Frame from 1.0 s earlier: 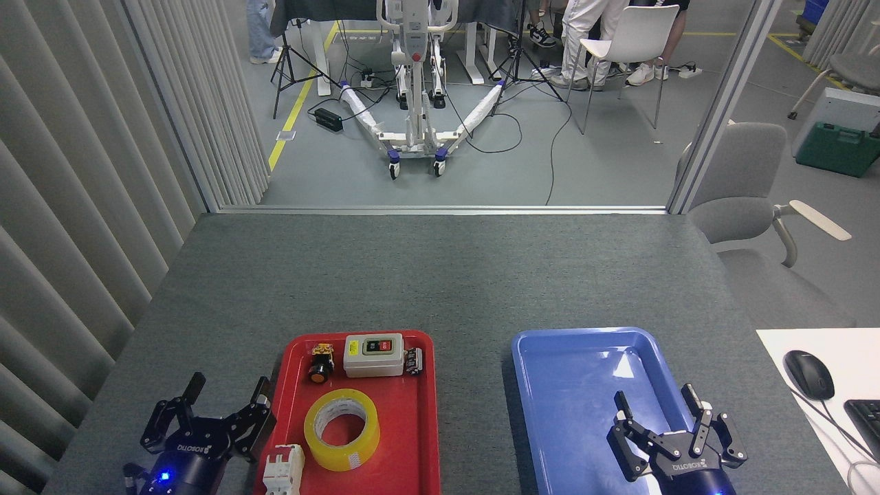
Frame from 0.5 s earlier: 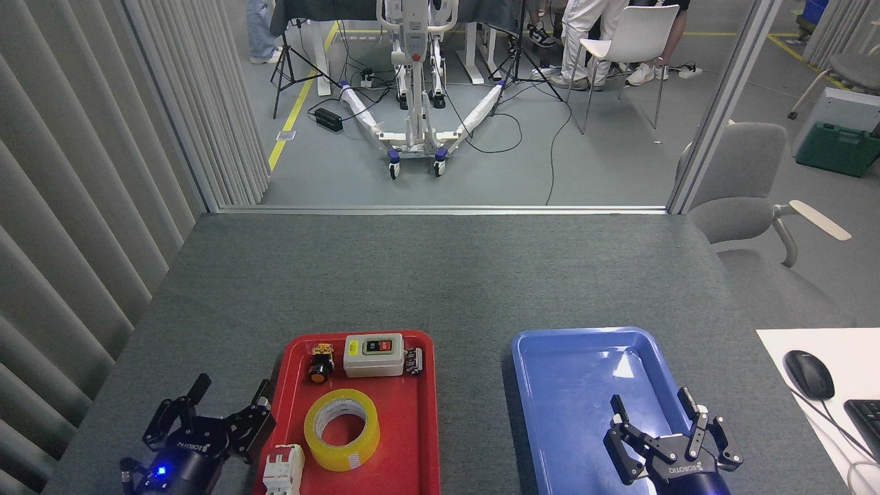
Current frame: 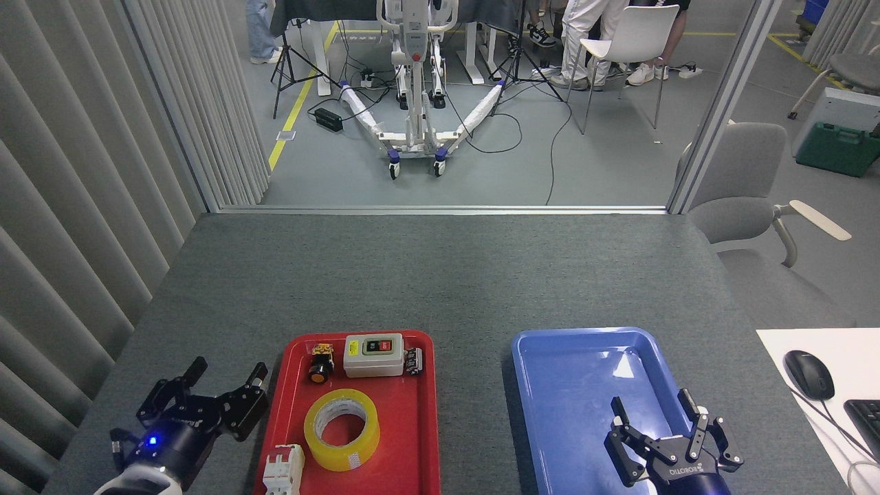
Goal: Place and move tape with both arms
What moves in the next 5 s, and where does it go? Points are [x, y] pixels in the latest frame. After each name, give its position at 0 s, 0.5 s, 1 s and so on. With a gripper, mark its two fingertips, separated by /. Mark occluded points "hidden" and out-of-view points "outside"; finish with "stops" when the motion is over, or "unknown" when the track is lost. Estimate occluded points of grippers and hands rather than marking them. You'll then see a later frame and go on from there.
yellow tape roll: [341, 429] [341, 429] [341, 429] [341, 429] [341, 429] [354, 413] [410, 385] [488, 413] [525, 426] [533, 430] [540, 436]
robot's left gripper: [206, 358]/[262, 363] [279, 349]/[329, 360] [297, 396]/[346, 407] [297, 391]/[346, 400] [301, 405]/[349, 414] [329, 418]/[329, 418] [394, 347]/[394, 347] [497, 396]/[497, 396] [516, 402]/[516, 402] [524, 404]/[524, 404] [531, 411]/[531, 411]
robot's right gripper: [678, 390]/[617, 398] [680, 392]/[618, 401] [683, 394]/[621, 404] [683, 396]/[621, 406] [684, 395]/[622, 405] [682, 396]/[620, 406] [682, 396]/[621, 406] [649, 397]/[595, 422] [648, 414]/[605, 455] [624, 446]/outside [572, 455]/outside

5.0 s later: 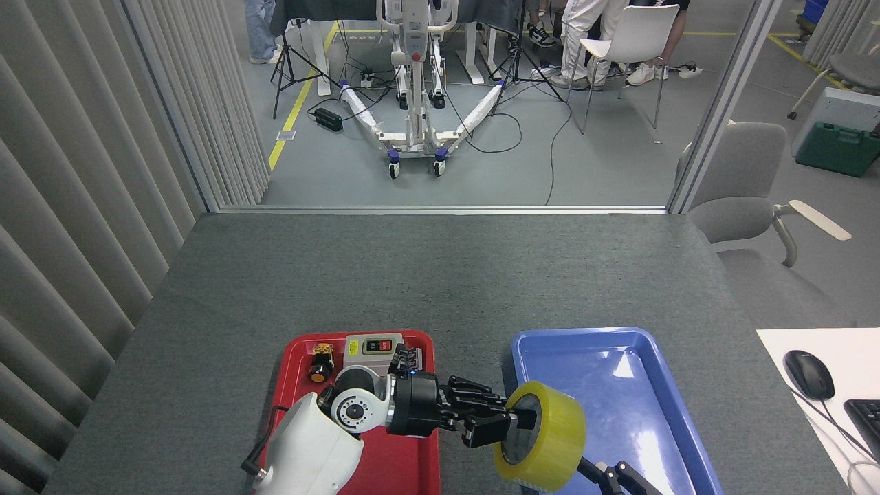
yellow tape roll: [540, 436] [554, 452] [575, 466] [591, 439] [628, 363] [618, 398] [614, 420] [622, 428] stops
robot's left gripper: [531, 412]/[531, 412] [543, 434]/[543, 434] [529, 396]/[548, 426] [389, 303]/[413, 325] [234, 353]/[295, 367] [215, 371]/[277, 381] [230, 366]/[293, 376] [234, 371]/[296, 377] [229, 374]/[289, 374] [213, 367]/[275, 366] [211, 370]/[273, 368]
robot's right gripper: [569, 456]/outside [531, 465]/[519, 486] [534, 479]/[532, 482] [551, 460]/[551, 460] [589, 373]/[589, 373] [584, 413]/[584, 413] [579, 427]/[579, 427] [607, 430]/[581, 435] [628, 409]/[575, 413] [649, 347]/[591, 353] [654, 364]/[595, 371]

